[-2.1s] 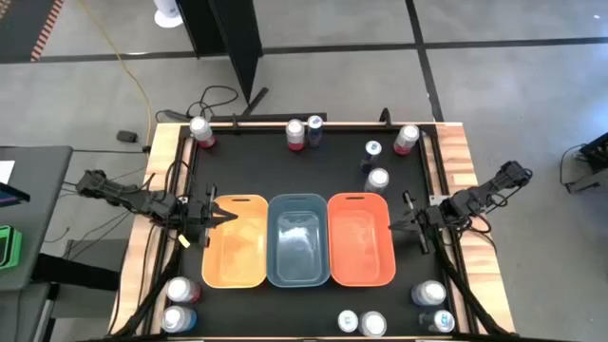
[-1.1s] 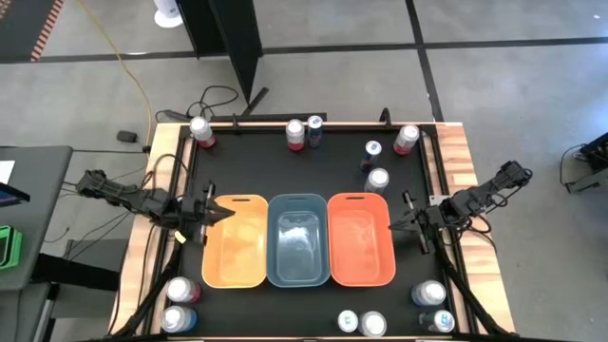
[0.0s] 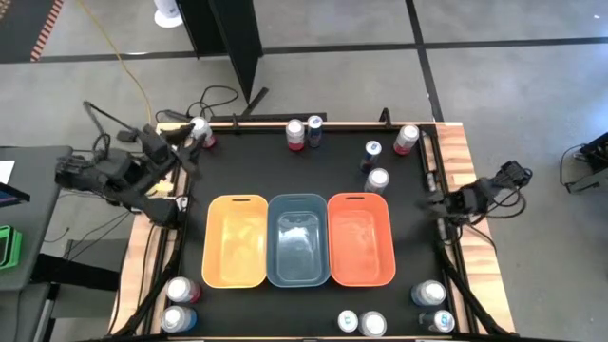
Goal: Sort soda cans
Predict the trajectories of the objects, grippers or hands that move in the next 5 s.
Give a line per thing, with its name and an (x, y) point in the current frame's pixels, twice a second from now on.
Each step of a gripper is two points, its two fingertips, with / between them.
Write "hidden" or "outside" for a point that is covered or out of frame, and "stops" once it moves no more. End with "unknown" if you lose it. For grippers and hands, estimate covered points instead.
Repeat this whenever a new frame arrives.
robot's left gripper: (195, 123)/(206, 132) (218, 125)/(232, 135) (204, 105)/(220, 108) (194, 110)/(216, 115) (194, 115)/(216, 121) (192, 112)/(214, 114) (193, 117)/(215, 119) (193, 120)/(215, 123) (192, 115)/(214, 116) (195, 128)/(217, 128) (198, 105)/(221, 106)
robot's right gripper: (421, 203)/(420, 201) (438, 183)/(437, 181) (430, 174)/(429, 172) (425, 175)/(425, 173) (419, 176)/(418, 175) (412, 175)/(412, 173) (408, 177)/(408, 175) (409, 176)/(409, 175) (411, 174)/(411, 172) (410, 172)/(410, 170) (406, 166)/(406, 165)

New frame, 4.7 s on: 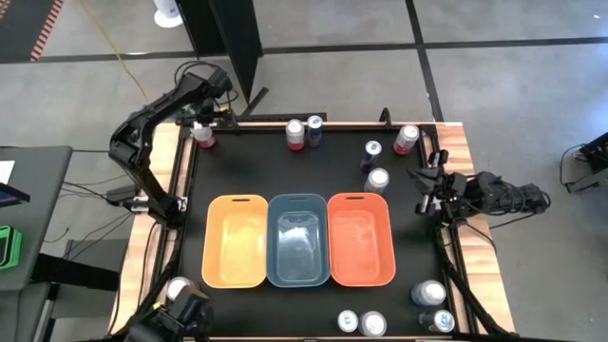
robot's left gripper: (195, 126)/(218, 126) (204, 89)/(227, 89) (223, 28)/(244, 28) (195, 78)/(218, 83) (224, 86)/(243, 97) (216, 95)/(225, 98) (217, 106)/(217, 106) (197, 120)/(197, 120) (194, 120)/(206, 124) (189, 119)/(209, 125) (192, 123)/(211, 127)

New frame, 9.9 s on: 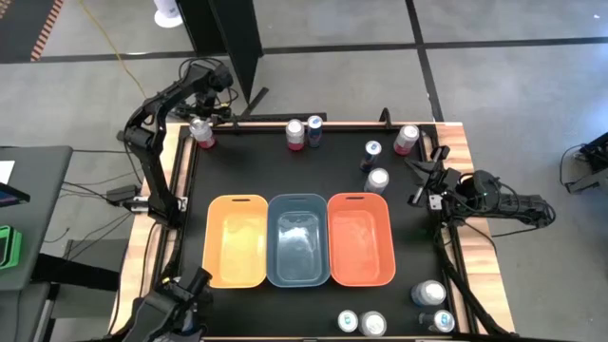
white-capped bottle with red drink: (202, 132) (202, 132) (202, 133) (203, 134) (203, 134) (204, 134) (206, 135) (211, 139) (216, 143) (223, 146) (235, 151)
robot's left gripper: (191, 122)/(213, 126) (192, 124)/(213, 128) (193, 125)/(214, 129) (195, 125)/(212, 129) (196, 126)/(212, 129) (196, 127)/(211, 130) (195, 128)/(211, 133) (198, 133)/(214, 138) (206, 134)/(221, 140) (212, 136)/(228, 143) (219, 139)/(234, 147)

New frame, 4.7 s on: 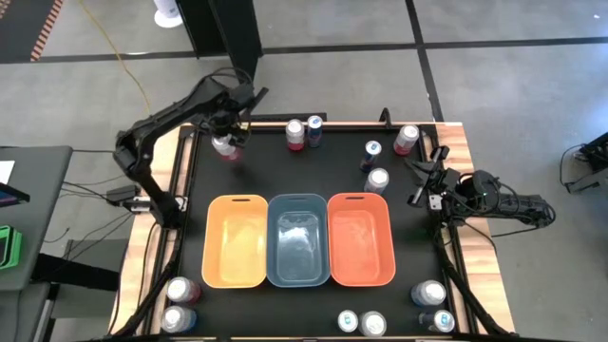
white-capped bottle with red drink: (226, 147) (240, 153) (250, 170) (259, 187) (264, 207) (261, 229) (254, 238) (238, 252) (231, 246) (229, 233) (229, 220)
robot's left gripper: (215, 136)/(230, 144) (227, 140)/(242, 149) (243, 143)/(256, 155) (246, 168)/(259, 182) (246, 193)/(257, 207) (245, 218)/(258, 232) (236, 224)/(251, 236) (221, 241)/(237, 253) (214, 236)/(230, 247) (216, 222)/(232, 232) (217, 207)/(232, 219)

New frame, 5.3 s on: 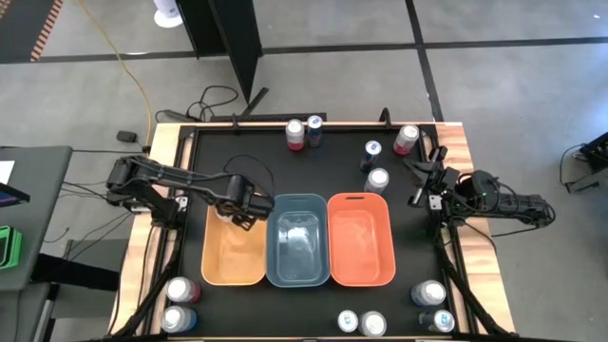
robot's left gripper: (218, 202)/(233, 213) (210, 206)/(224, 217) (210, 206)/(227, 219) (209, 204)/(227, 218) (211, 204)/(229, 217) (236, 188)/(255, 201) (319, 147)/(328, 176) (333, 174)/(334, 205) (327, 177)/(330, 207) stops
robot's right gripper: (402, 161)/(403, 160) (402, 161)/(403, 160) (402, 162)/(403, 160) (401, 162)/(402, 161) (401, 163)/(401, 161) (401, 162)/(401, 161) (401, 162)/(401, 161) (401, 163)/(401, 161) (402, 162)/(402, 161) (403, 161)/(404, 159) (387, 163)/(388, 162)

